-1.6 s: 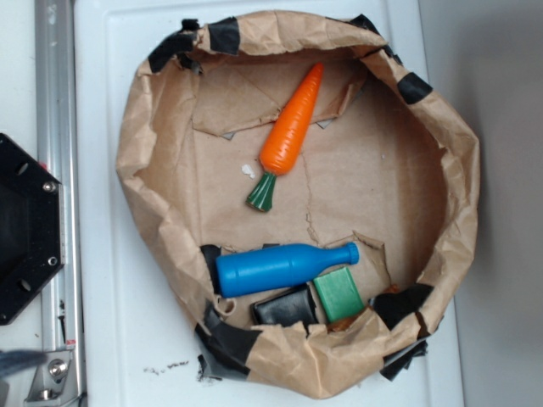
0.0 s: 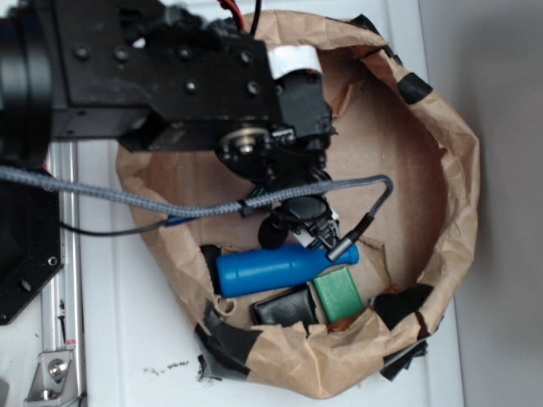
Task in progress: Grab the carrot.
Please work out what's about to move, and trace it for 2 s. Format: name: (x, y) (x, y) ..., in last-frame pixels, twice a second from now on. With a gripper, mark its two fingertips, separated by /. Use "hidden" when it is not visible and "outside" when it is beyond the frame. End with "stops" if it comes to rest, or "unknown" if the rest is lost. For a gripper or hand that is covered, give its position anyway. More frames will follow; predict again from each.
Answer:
orange toy carrot: (286, 138) (286, 138) (285, 142) (284, 150) (283, 159)
black robot gripper: (259, 127)/(301, 188) (261, 130)/(301, 178) (264, 132)/(302, 171) (269, 134)/(303, 170) (273, 136)/(304, 170)

